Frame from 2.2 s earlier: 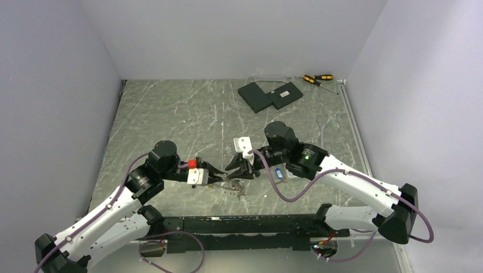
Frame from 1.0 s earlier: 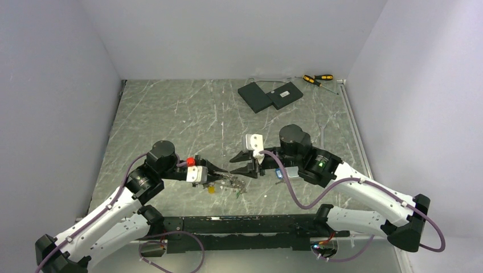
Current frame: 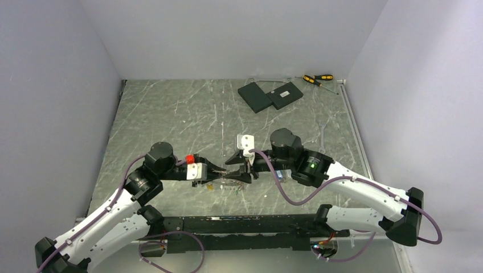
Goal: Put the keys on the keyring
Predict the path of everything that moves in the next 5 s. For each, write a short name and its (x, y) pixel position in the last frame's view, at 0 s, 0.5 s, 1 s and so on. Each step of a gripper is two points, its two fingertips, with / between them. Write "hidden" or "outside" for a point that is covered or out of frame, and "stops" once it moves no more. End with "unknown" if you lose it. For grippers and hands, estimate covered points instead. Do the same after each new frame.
large keyring with keys: (230, 178) (230, 176) (229, 174) (226, 170) (224, 168) (224, 168) (226, 169) (230, 169) (234, 167) (236, 164) (239, 162)
robot's left gripper: (226, 171)/(225, 176) (225, 169)/(225, 173) (225, 167)/(225, 171) (225, 164)/(225, 169) (225, 162)/(225, 166) (225, 164)/(225, 168) (222, 159)/(223, 173) (218, 160)/(219, 171) (217, 159)/(217, 168) (216, 149)/(218, 155) (219, 142)/(223, 148)
robot's right gripper: (225, 175)/(225, 163) (228, 176)/(229, 164) (226, 174)/(227, 165) (225, 167)/(226, 160) (221, 161)/(222, 157) (216, 163)/(216, 160) (216, 164)/(216, 162) (221, 161)/(222, 159) (225, 156)/(226, 155) (228, 153)/(229, 151) (230, 149)/(232, 148)

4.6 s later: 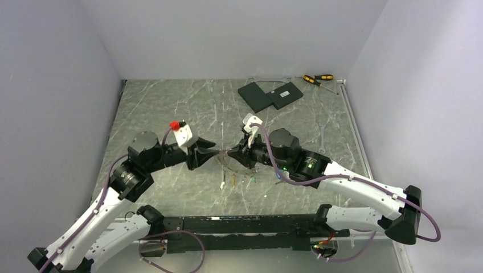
large keyring with keys: (236, 164) (239, 161) (241, 161) (242, 161) (243, 160) (243, 158) (242, 158) (241, 158) (238, 163) (233, 174) (234, 178)
robot's left gripper: (216, 144)/(219, 150) (220, 143)/(223, 148) (228, 145)/(230, 149) (231, 146)/(233, 150) (230, 146)/(233, 152) (231, 147)/(233, 150) (230, 144)/(233, 148) (231, 144)/(231, 144) (230, 146)/(230, 146) (229, 158)/(229, 158) (230, 162)/(230, 162)
robot's right gripper: (228, 152)/(230, 150) (231, 149)/(232, 147) (231, 147)/(233, 145) (233, 149)/(234, 147) (234, 147)/(235, 146) (234, 144)/(236, 143) (233, 145)/(235, 144) (234, 145)/(235, 144) (232, 148)/(238, 141) (237, 160)/(240, 149) (234, 166)/(234, 159)

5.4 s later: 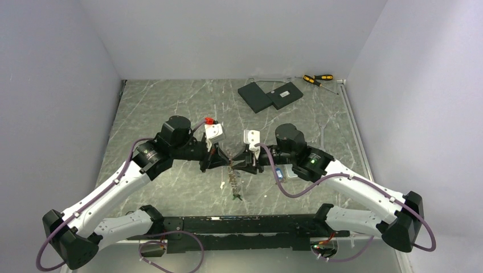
large keyring with keys: (234, 179) (234, 179) (234, 180) (239, 175) (240, 174) (243, 175) (245, 171) (246, 171) (250, 166) (241, 162) (241, 166)
robot's left gripper: (230, 163)/(230, 163) (230, 163)/(230, 163) (228, 157)/(231, 167) (221, 151)/(226, 166) (229, 152)/(231, 163) (236, 157)/(236, 158) (237, 157)/(237, 157) (237, 156)/(237, 156) (239, 148)/(239, 148) (240, 152)/(240, 152) (236, 145)/(236, 145)
robot's right gripper: (232, 166)/(232, 159) (231, 162)/(232, 161) (231, 163)/(231, 163) (238, 160)/(238, 160) (242, 160)/(242, 159) (242, 155)/(242, 155) (241, 152)/(241, 152) (241, 150)/(241, 150) (241, 143)/(241, 143) (238, 146)/(238, 146) (238, 151)/(238, 151)

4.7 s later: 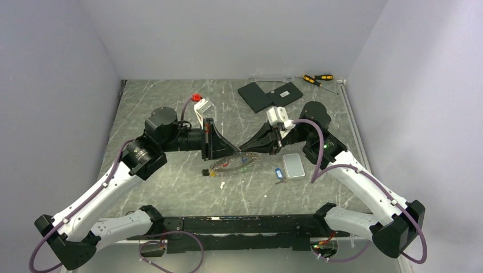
large keyring with keys: (234, 162) (242, 169) (236, 179) (246, 181) (244, 182) (243, 179) (244, 171) (237, 161) stops
robot's left gripper: (239, 151)/(239, 151) (235, 140)/(235, 140) (226, 137)/(231, 148) (232, 143)/(234, 156) (237, 145)/(238, 157) (232, 143)/(237, 150) (228, 154)/(230, 162) (233, 146)/(234, 155) (234, 141)/(235, 149) (235, 141)/(236, 146) (236, 145)/(236, 145)
robot's right gripper: (239, 149)/(238, 149) (240, 155)/(240, 155) (242, 159)/(242, 159) (244, 166)/(244, 166) (246, 170)/(246, 170) (244, 168)/(244, 168) (239, 155)/(239, 155) (240, 140)/(240, 140) (240, 141)/(240, 141) stops

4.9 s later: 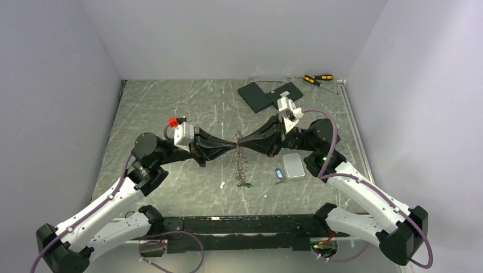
large keyring with keys: (240, 159) (239, 163) (236, 170) (235, 173) (237, 176) (234, 175) (235, 173) (239, 170) (242, 166) stops
robot's left gripper: (236, 145)/(236, 145) (234, 148)/(234, 148) (233, 155)/(233, 155) (233, 161)/(233, 161) (233, 161)/(233, 161) (233, 163)/(233, 163) (233, 163)/(233, 163) (225, 147)/(227, 164) (224, 143)/(227, 155) (234, 144)/(235, 151) (240, 149)/(240, 153)
robot's right gripper: (238, 142)/(238, 142) (237, 153)/(236, 146) (239, 156)/(239, 145) (232, 162)/(232, 157) (234, 162)/(233, 155) (234, 160)/(234, 156) (234, 162)/(234, 162) (236, 163)/(236, 163) (239, 153)/(239, 153) (250, 151)/(250, 151) (247, 152)/(247, 152)

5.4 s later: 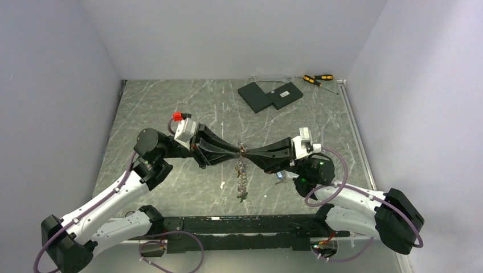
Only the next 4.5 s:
large keyring with keys: (241, 171) (237, 168) (240, 168) (237, 173) (233, 174) stops
robot's left gripper: (240, 151)/(240, 155) (239, 153)/(239, 153) (239, 151)/(239, 151) (236, 157)/(236, 157) (232, 159)/(232, 159) (233, 158)/(233, 158) (233, 159)/(233, 159) (231, 151)/(232, 163) (230, 155)/(231, 165) (236, 158)/(236, 160)
robot's right gripper: (243, 152)/(243, 152) (240, 153)/(240, 153) (238, 158)/(239, 142) (238, 161)/(239, 148) (238, 164)/(239, 155) (235, 163)/(235, 156) (234, 159)/(234, 159) (234, 162)/(234, 162) (235, 159)/(235, 159) (236, 157)/(236, 157)

